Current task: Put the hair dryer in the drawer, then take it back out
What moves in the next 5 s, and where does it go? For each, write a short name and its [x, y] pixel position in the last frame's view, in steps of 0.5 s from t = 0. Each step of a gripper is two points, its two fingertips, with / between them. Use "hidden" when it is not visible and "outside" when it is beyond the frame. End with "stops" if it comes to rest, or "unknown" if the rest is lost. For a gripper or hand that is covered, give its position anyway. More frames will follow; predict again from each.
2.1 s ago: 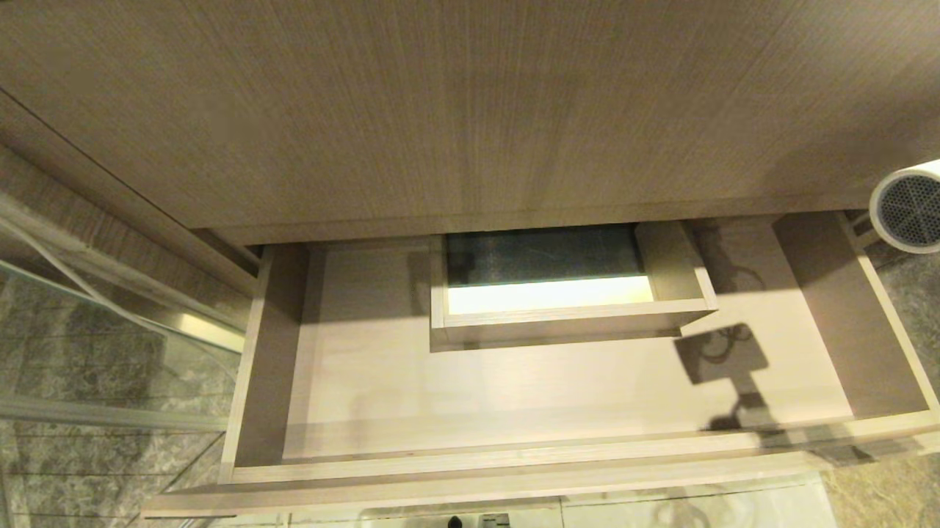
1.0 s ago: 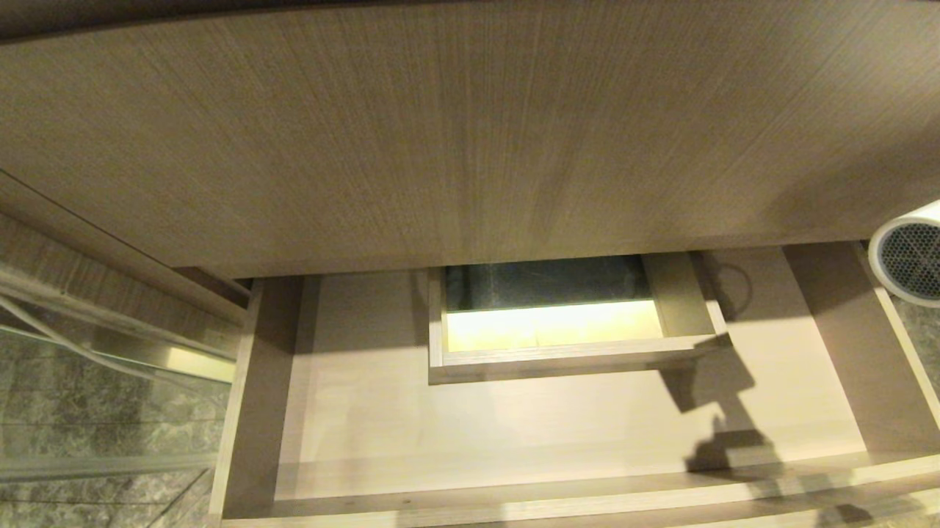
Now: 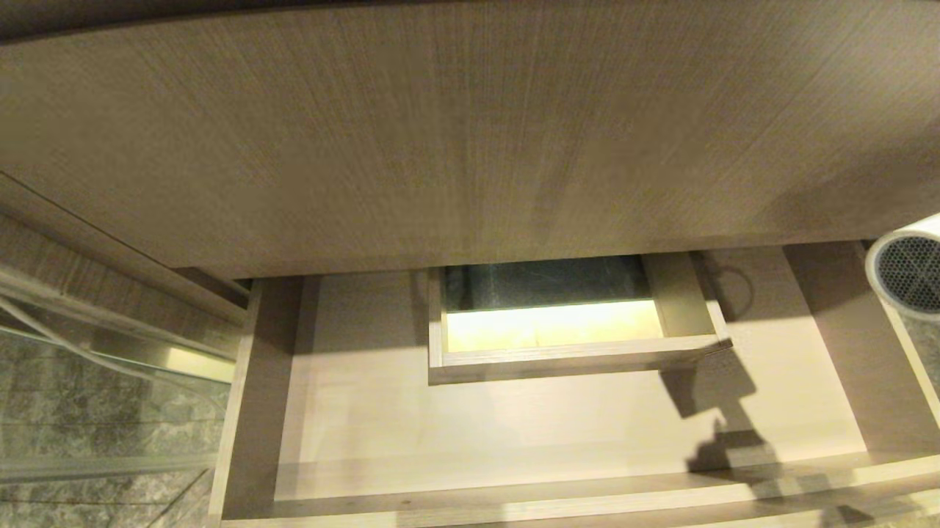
white hair dryer: [911, 270] [914, 266] [915, 266] [916, 265] [916, 266] [911, 275] [902, 312] [902, 311] [903, 318] [904, 322] [894, 293]
wooden drawer: [567, 393] [566, 399] [563, 404] [558, 411] [555, 417] [552, 418] [552, 418] [555, 418] [599, 431] [642, 444] [642, 444]

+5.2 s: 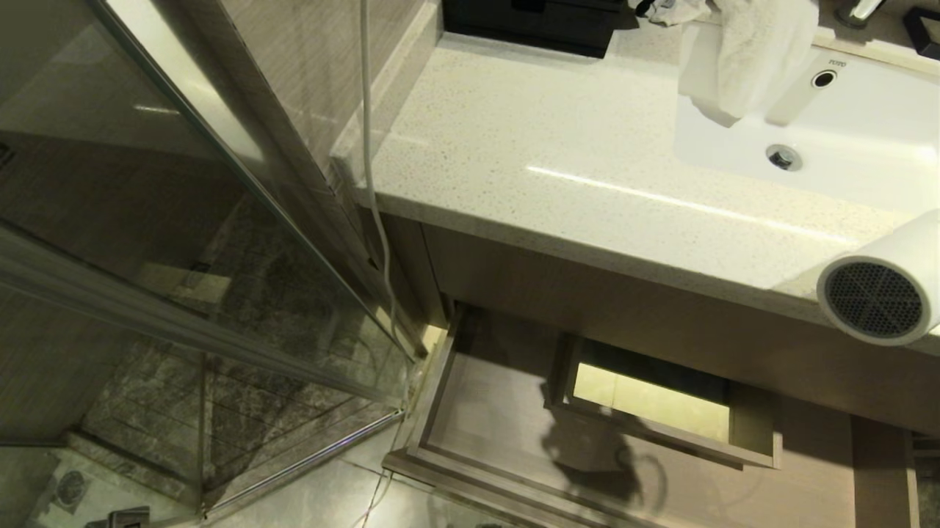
white hair dryer: [890, 282] [890, 240] [833, 177] [759, 140] [702, 133] [683, 131] [680, 135] [678, 136] stops
robot's right gripper: outside outside outside [858, 49]/[876, 30] [765, 63]/[782, 46] [727, 100]/[744, 85] [707, 146]/[724, 132] [701, 148]/[718, 134] [697, 155]/[714, 140] [686, 164]/[718, 135] [691, 138]/[742, 93]

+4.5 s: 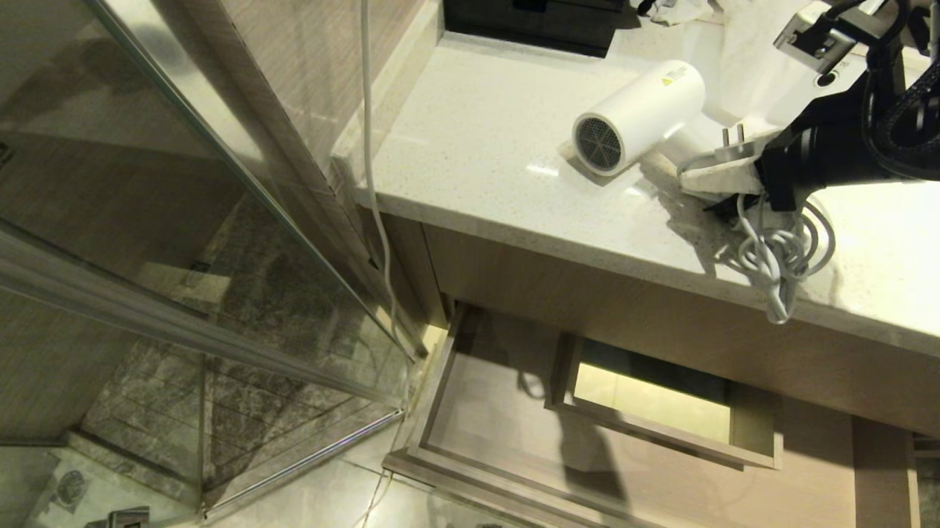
white hair dryer: [674, 142] [674, 142] [674, 142] [674, 142] [674, 142] [674, 142] [631, 142] [483, 141] [398, 150] [397, 150] [399, 130]
wooden drawer: [642, 444] [642, 444] [642, 444] [642, 444] [642, 444] [642, 444] [631, 441] [593, 432] [566, 427] [566, 427] [564, 409]
robot's right gripper: [687, 165]/[717, 137] [690, 139]/[740, 95] [742, 114]/[779, 80] [850, 119]/[852, 117] outside outside outside outside outside outside outside

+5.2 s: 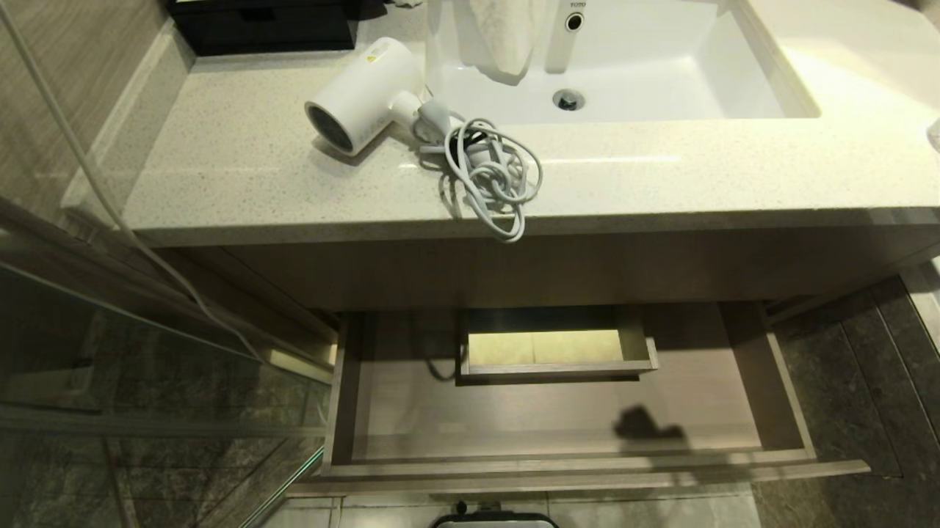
white hair dryer: [401, 114] [406, 73] [410, 59] [404, 29] [426, 7] hidden hidden hidden hidden hidden hidden
wooden drawer: [562, 396] [556, 359] [554, 345] [557, 340] [562, 330] [569, 319] [572, 327] [575, 337] stops

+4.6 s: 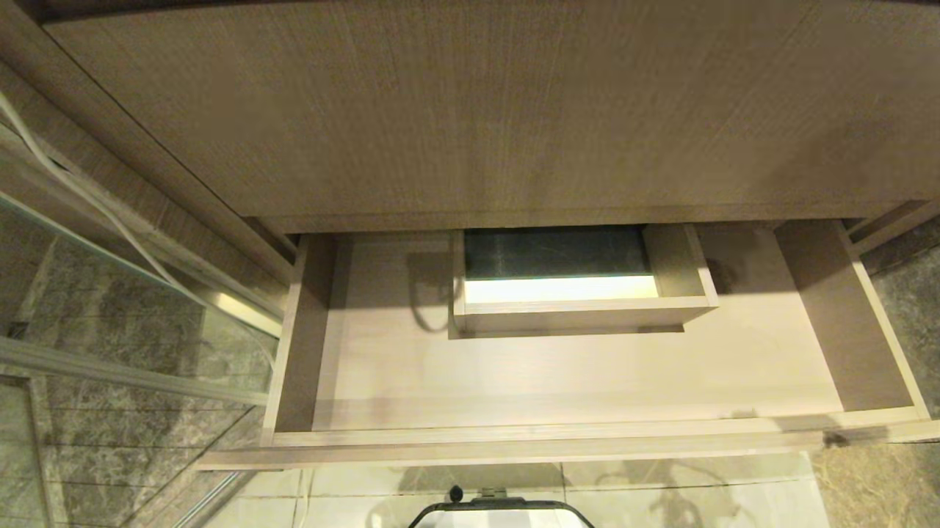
wooden drawer: [576, 342] [576, 342] [576, 342] [576, 340] [574, 307] [573, 275] [570, 260] [570, 256] [570, 252] [570, 248] [569, 244]
robot's right gripper: outside outside [927, 504]/[929, 504] [878, 451]/[880, 450] [855, 382]/[857, 382] [836, 305]/[839, 305] [825, 278]/[827, 278] [813, 254]/[814, 253] [810, 239]/[812, 239] [810, 225]/[811, 225] [801, 210]/[803, 210]

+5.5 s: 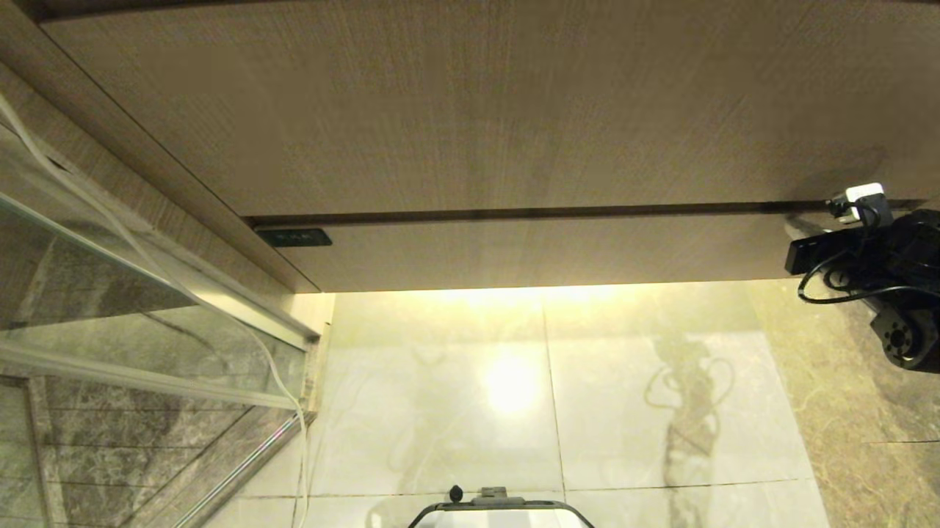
robot's right gripper: [796, 210]/[798, 210] [795, 253]/[796, 252] [829, 311]/[831, 310] [895, 435]/[897, 433] outside outside outside outside outside stops

